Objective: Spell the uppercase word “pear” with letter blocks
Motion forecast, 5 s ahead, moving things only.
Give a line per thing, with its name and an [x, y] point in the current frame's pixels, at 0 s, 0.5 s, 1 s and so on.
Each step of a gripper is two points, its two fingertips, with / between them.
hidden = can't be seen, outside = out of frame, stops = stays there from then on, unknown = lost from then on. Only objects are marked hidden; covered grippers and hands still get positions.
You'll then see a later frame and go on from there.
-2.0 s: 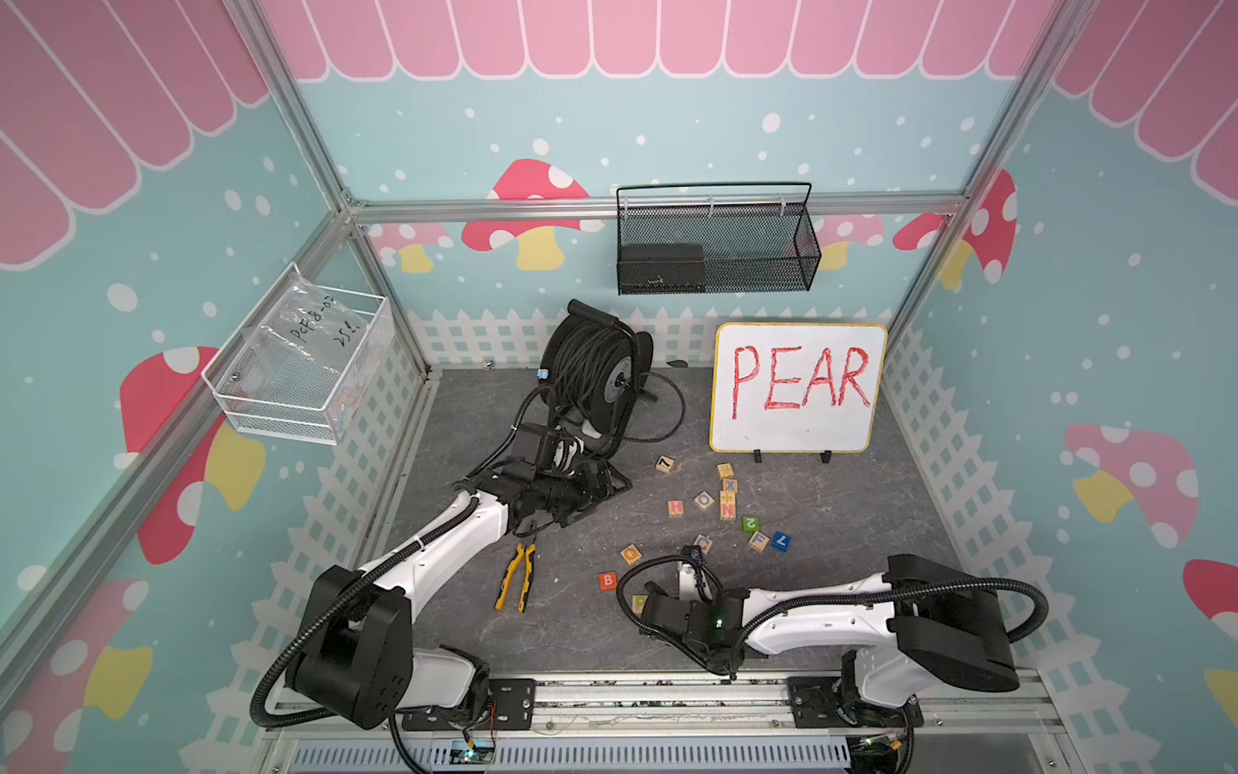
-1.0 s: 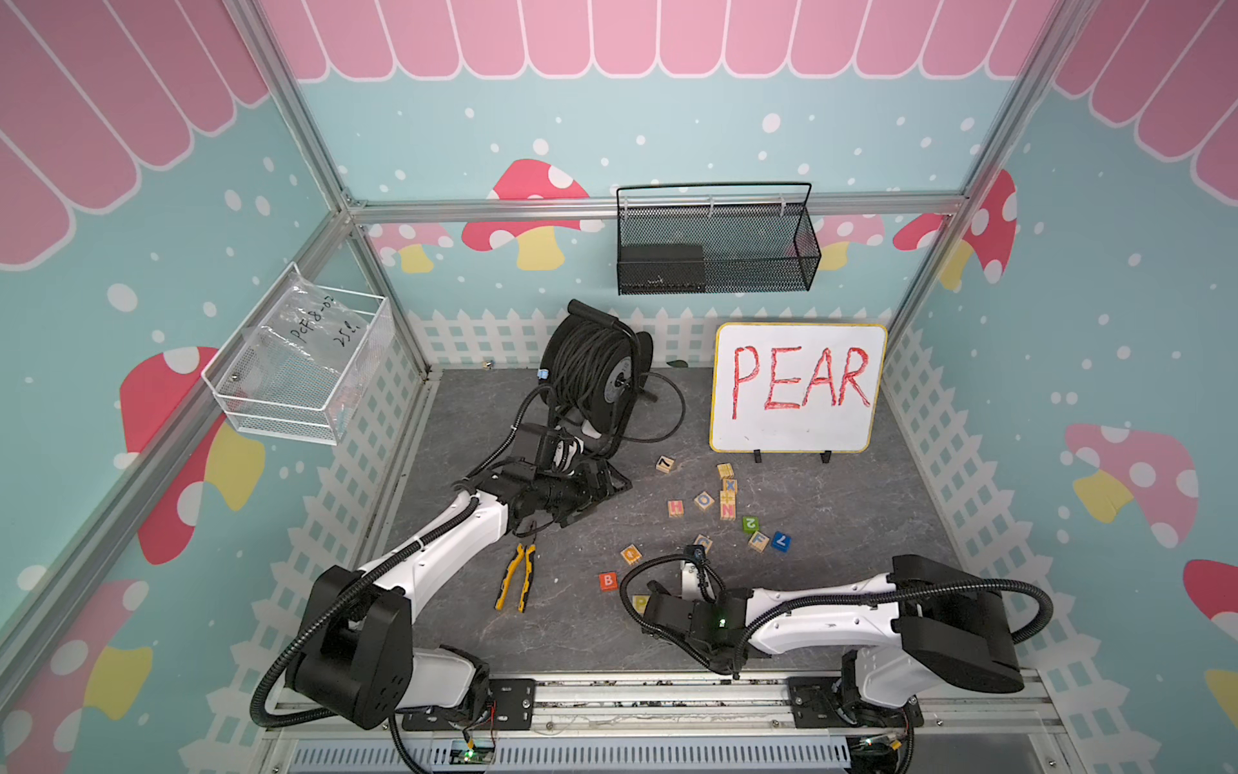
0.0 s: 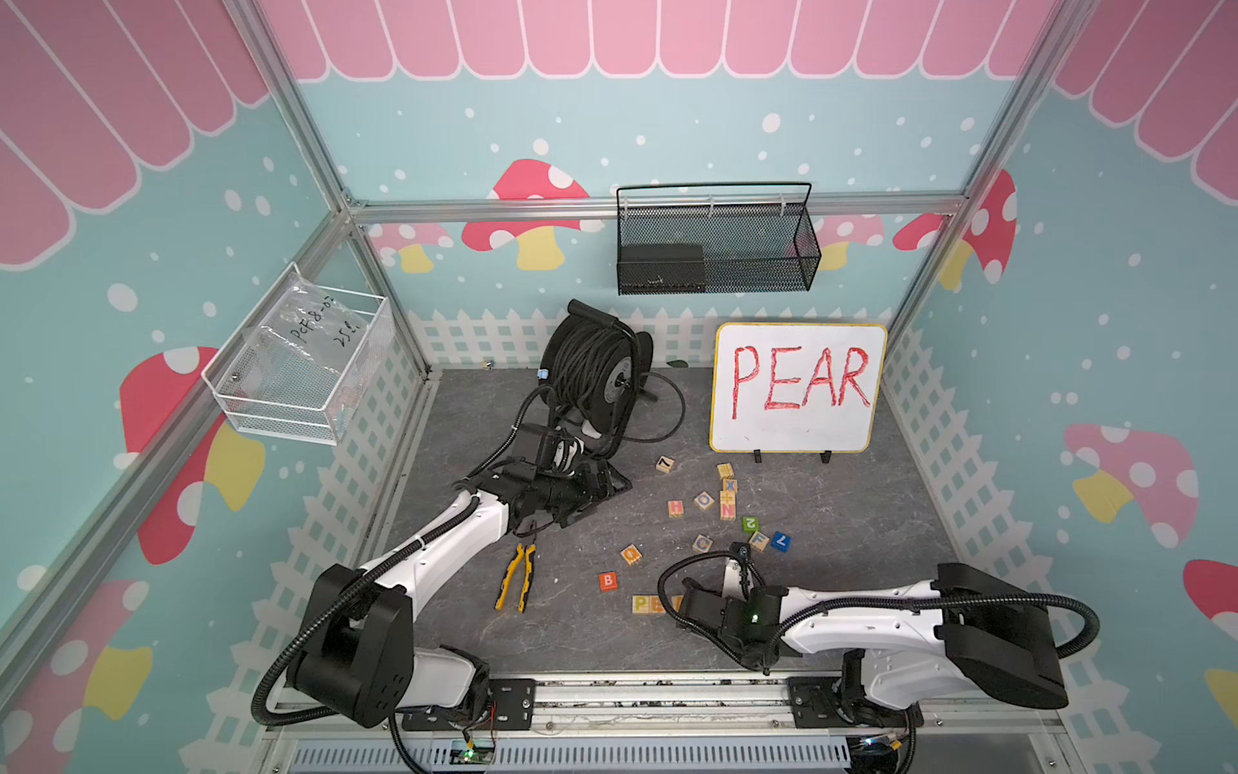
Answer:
robot's left gripper: [597, 508]/[630, 486] [597, 508]/[630, 487] [597, 508]/[630, 487] [598, 509]/[631, 487] [596, 497]/[634, 483] [637, 511]/[679, 513] [601, 478]/[648, 481] [527, 491]/[573, 477] [526, 503]/[561, 473] [529, 499]/[553, 463] [527, 500]/[548, 463]
robot's right gripper: [706, 602]/[743, 606] [690, 600]/[727, 601] [683, 601]/[720, 599] [696, 561]/[736, 565] [725, 508]/[763, 515] [752, 503]/[788, 516] [735, 498]/[768, 506] [634, 476]/[663, 464] [582, 485]/[606, 463] [579, 488]/[599, 467] [572, 490]/[591, 470]

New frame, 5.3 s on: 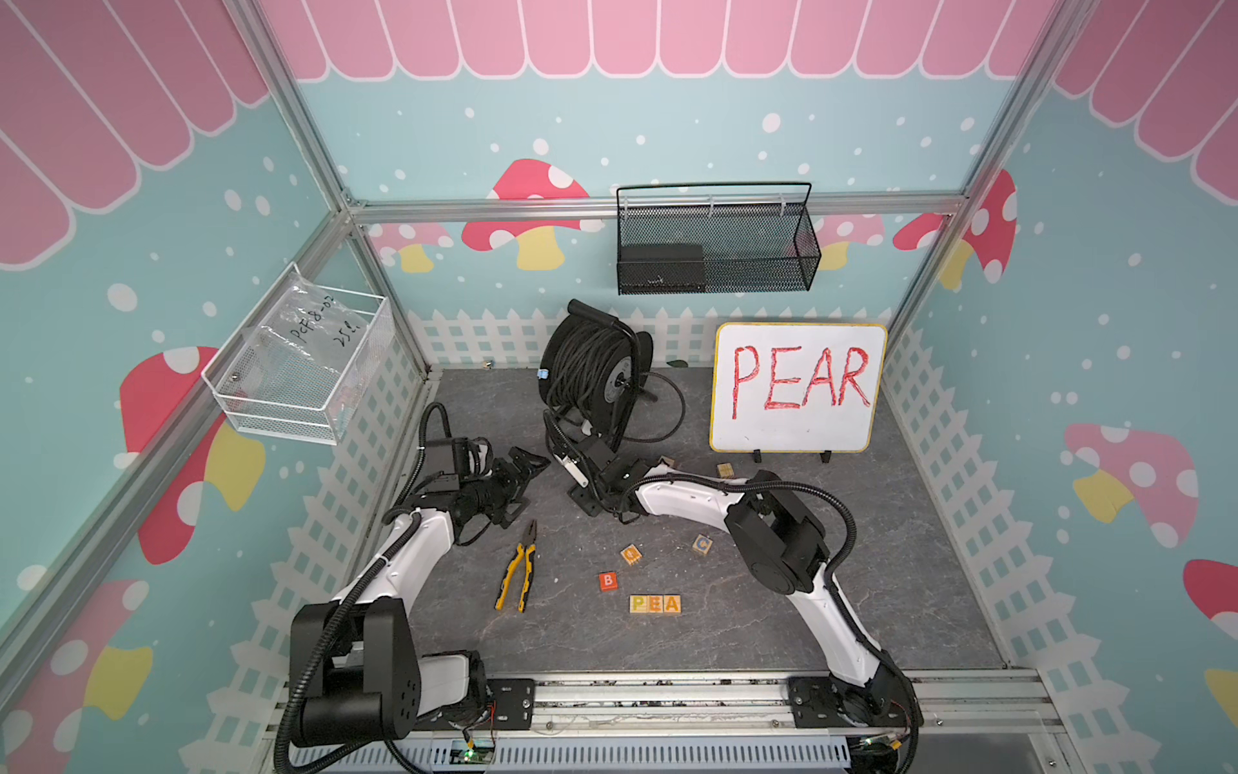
robot's left gripper: [529, 500]/[548, 462] [529, 500]/[548, 462] [528, 501]/[546, 463] [533, 498]/[551, 462] [595, 503]/[627, 484] [613, 512]/[651, 503] [610, 514]/[648, 506] [604, 514]/[643, 506] [599, 510]/[638, 501] stops
robot's right gripper: [576, 494]/[593, 474] [581, 497]/[594, 482] [584, 496]/[593, 486] [602, 486]/[613, 478] [663, 521]/[677, 517] [690, 596]/[704, 593] [699, 608]/[714, 607] [693, 600]/[708, 600] [686, 600]/[700, 599] stops

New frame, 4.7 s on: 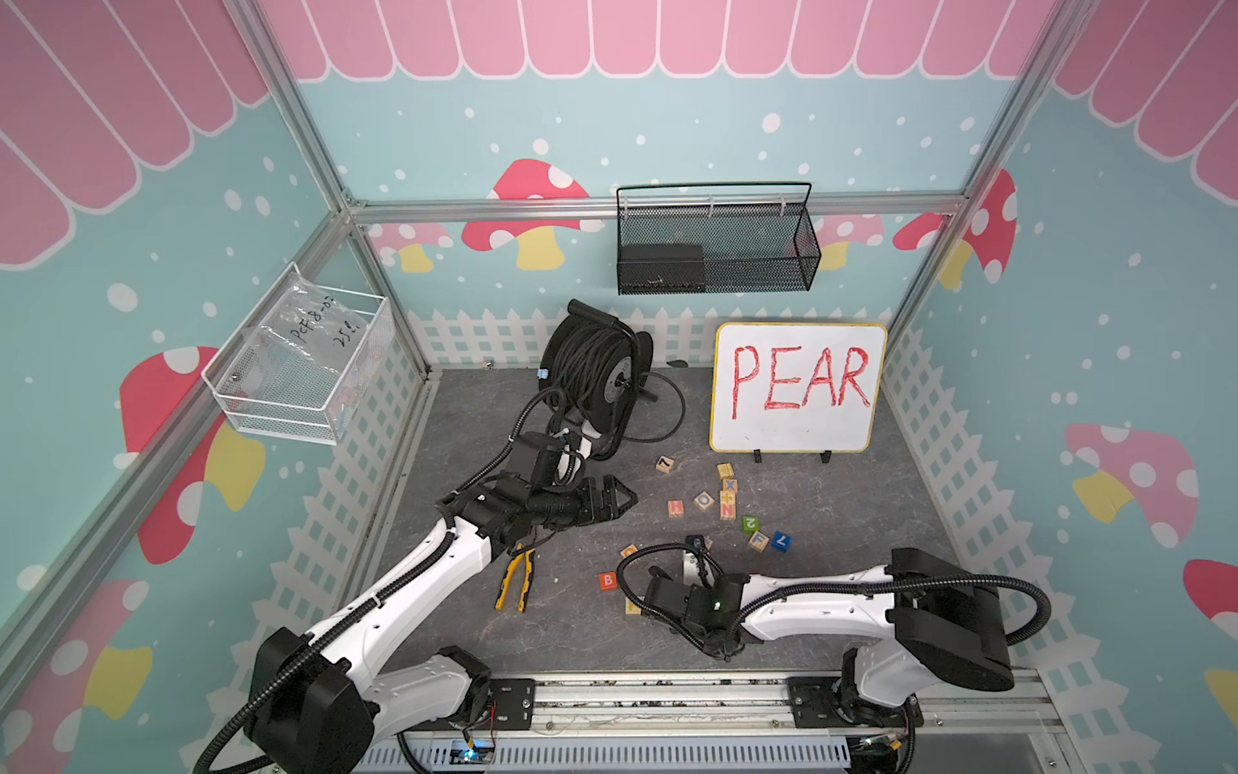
robot's left gripper: [596, 509]/[635, 499] [595, 509]/[634, 498] [595, 510]/[634, 499] [596, 511]/[635, 500] [595, 510]/[634, 499] [594, 510]/[633, 498] [583, 507]/[624, 494] [537, 475]/[585, 465] [450, 480]/[502, 460] [435, 491]/[484, 469] [461, 473]/[510, 461]
robot's right gripper: [681, 602]/[699, 600] [682, 599]/[707, 598] [713, 606]/[753, 608] [707, 596]/[747, 598] [696, 599]/[735, 597] [695, 599]/[734, 596] [710, 550]/[754, 551] [764, 468]/[814, 472] [833, 474]/[883, 488] [847, 479]/[896, 498] [847, 477]/[898, 496]

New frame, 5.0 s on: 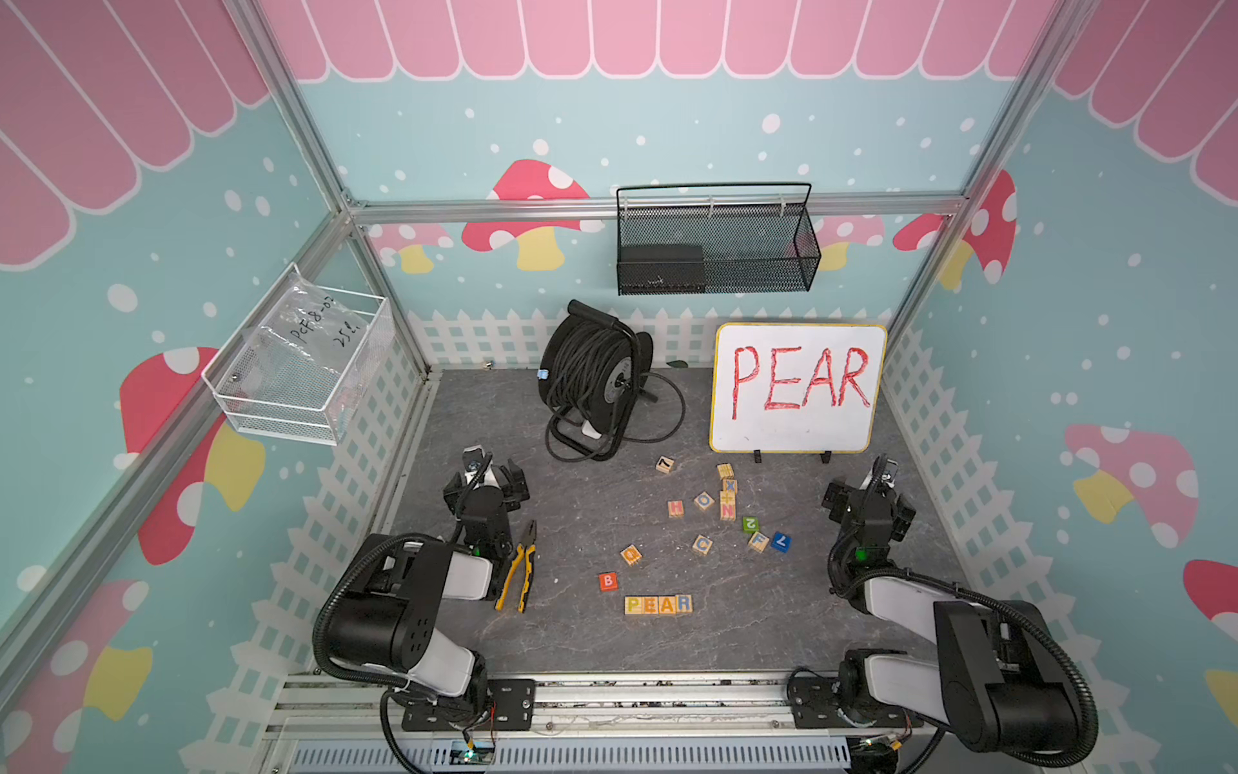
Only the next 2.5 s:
robot's right gripper: [847, 477]/[898, 496] [833, 467]/[885, 481] [815, 468]/[867, 474] stops

